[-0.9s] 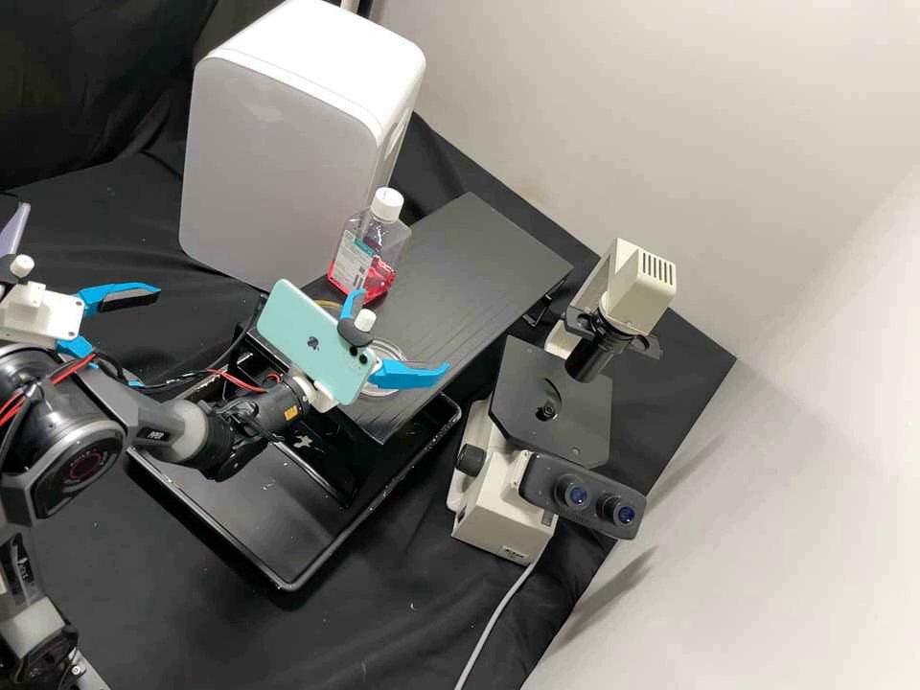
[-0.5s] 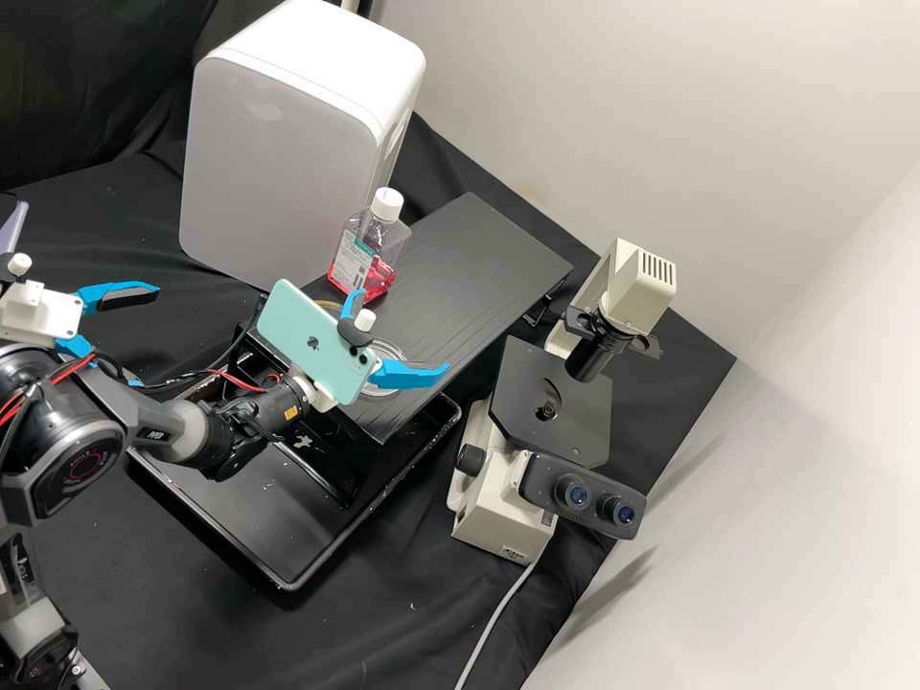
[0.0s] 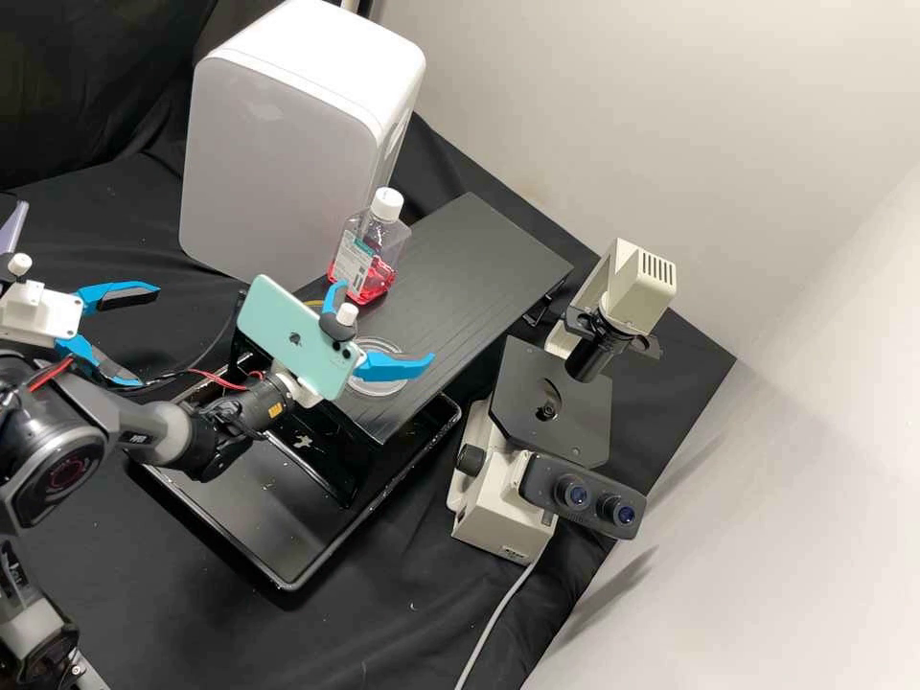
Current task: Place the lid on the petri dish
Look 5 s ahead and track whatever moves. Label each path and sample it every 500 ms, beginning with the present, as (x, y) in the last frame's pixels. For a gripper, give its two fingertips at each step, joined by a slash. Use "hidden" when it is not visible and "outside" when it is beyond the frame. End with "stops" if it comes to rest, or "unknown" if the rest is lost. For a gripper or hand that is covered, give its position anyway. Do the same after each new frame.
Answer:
clear petri dish lid: (322, 325) (322, 325) (322, 325) (322, 325) (322, 325) (322, 325) (322, 325) (325, 326) (333, 328) (339, 330) (340, 332)
right gripper: (346, 283)/(434, 357) (294, 253)/(394, 311) (261, 260)/(365, 306) (259, 273)/(362, 318) (261, 281)/(364, 324) (270, 288)/(373, 335) (283, 292)/(382, 342) (289, 295)/(381, 344) (303, 299)/(378, 340) (311, 300)/(375, 337) (313, 302)/(376, 338)

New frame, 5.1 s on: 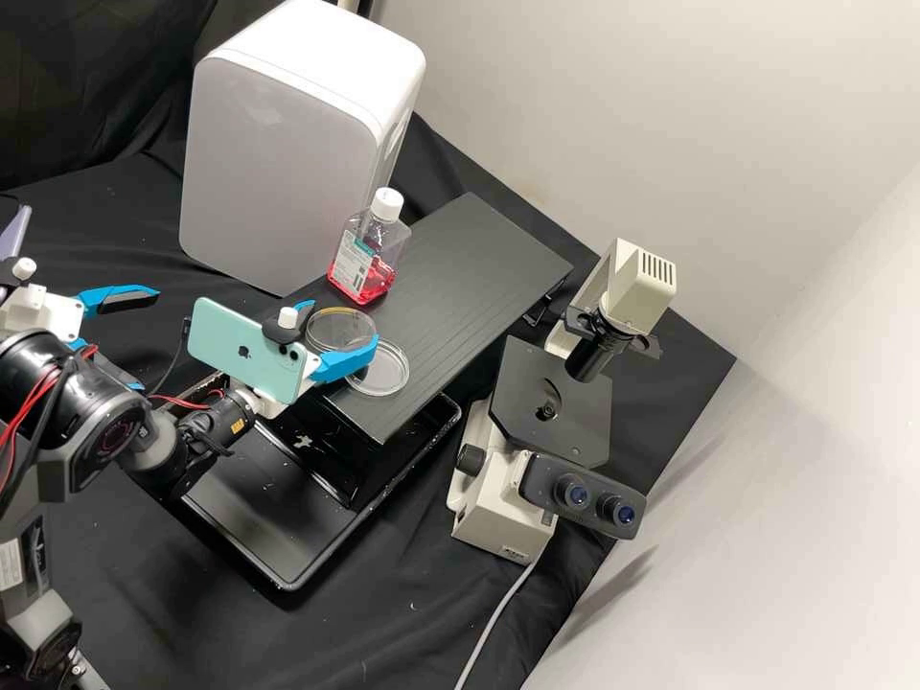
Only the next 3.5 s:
clear petri dish lid: (341, 332) (368, 361) (369, 367) stops
right gripper: (313, 302)/(377, 338) (347, 328)/(404, 377) (348, 333)/(407, 381) (346, 334)/(407, 386) (335, 336)/(408, 402) (328, 334)/(412, 406) (333, 328)/(417, 403) (346, 333)/(414, 395)

